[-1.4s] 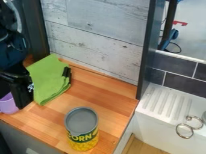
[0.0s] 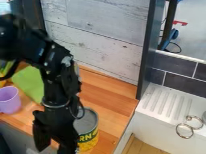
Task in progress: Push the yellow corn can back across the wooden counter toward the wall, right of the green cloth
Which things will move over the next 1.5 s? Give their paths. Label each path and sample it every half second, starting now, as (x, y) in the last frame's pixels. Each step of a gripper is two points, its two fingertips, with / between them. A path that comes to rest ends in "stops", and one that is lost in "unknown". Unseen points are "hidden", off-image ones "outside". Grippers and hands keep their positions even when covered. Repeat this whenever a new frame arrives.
yellow corn can: (82, 129) (93, 116) (105, 93) (104, 82)
black robot gripper: (40, 151)/(66, 153) (65, 130)/(87, 140) (85, 103)/(105, 110) (84, 86)/(103, 92)

